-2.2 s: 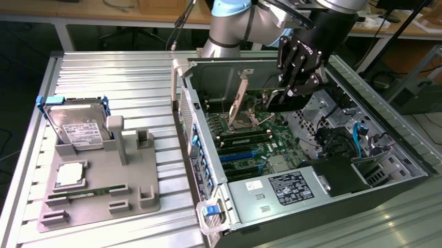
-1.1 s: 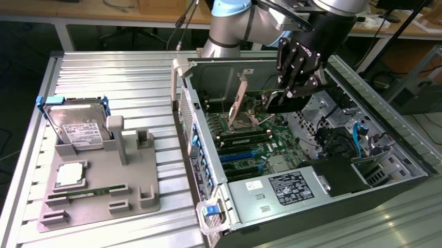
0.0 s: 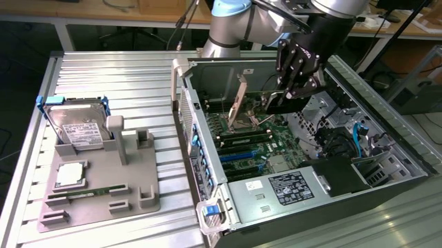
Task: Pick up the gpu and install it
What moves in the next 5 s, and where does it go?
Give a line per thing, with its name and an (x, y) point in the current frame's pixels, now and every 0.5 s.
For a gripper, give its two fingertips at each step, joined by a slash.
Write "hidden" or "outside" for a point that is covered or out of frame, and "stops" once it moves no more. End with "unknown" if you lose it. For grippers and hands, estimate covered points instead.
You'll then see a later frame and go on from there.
green graphics card: (269, 101) (269, 102) (269, 102) (268, 102) (268, 103) (267, 104) (267, 105) (265, 108) (264, 110) (262, 113) (261, 115)
gripper: (279, 96)/(282, 102) (279, 96)/(282, 102) (278, 97)/(282, 103) (278, 97)/(282, 103) (278, 98)/(282, 104) (278, 98)/(281, 105) (277, 99)/(281, 105) (276, 101)/(279, 108) (273, 105)/(276, 111) (270, 108)/(273, 114) (269, 108)/(273, 114)

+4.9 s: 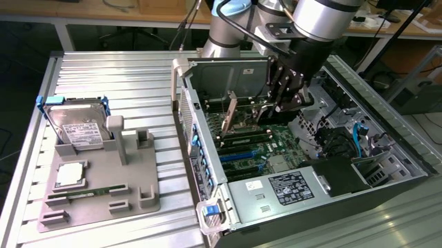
green graphics card: (261, 115) (260, 116) (259, 117) (258, 118) (258, 119) (258, 119) (257, 120) stops

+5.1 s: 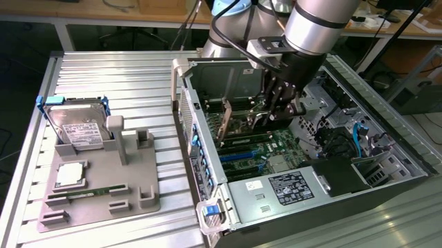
green graphics card: (256, 123) (255, 125) (254, 127) (253, 130) (252, 132) (250, 135) (249, 138) (248, 140) (247, 142) (246, 143) (244, 145)
gripper: (264, 116)/(268, 122) (263, 118)/(266, 124) (262, 121)/(265, 127) (260, 124)/(263, 130) (259, 127)/(262, 133) (257, 129)/(260, 136) (255, 132)/(258, 138) (254, 134)/(257, 140) (252, 135)/(254, 141) (249, 137)/(252, 143) (247, 138)/(250, 144)

